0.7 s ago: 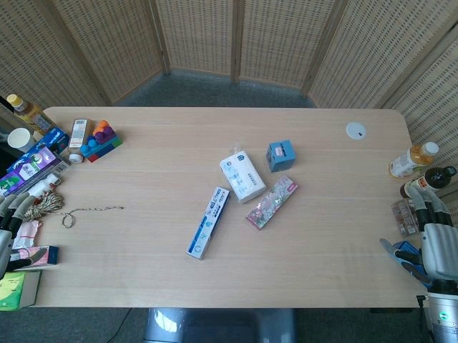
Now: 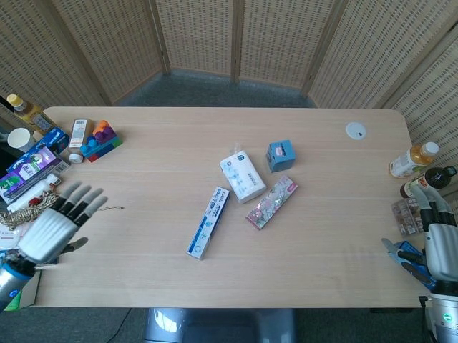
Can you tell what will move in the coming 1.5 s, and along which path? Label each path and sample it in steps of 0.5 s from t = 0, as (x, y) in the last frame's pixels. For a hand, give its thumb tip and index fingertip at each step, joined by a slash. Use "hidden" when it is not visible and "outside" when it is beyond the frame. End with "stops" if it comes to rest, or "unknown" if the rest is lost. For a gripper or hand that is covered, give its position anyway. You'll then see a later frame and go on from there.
left robot hand: (87, 239)/(107, 198) (164, 237)/(190, 226) (191, 246)/(220, 239) (193, 248)/(218, 247)
right robot hand: (382, 239)/(414, 186) (388, 238)/(422, 185) (396, 237)/(434, 184) (399, 237)/(437, 184)

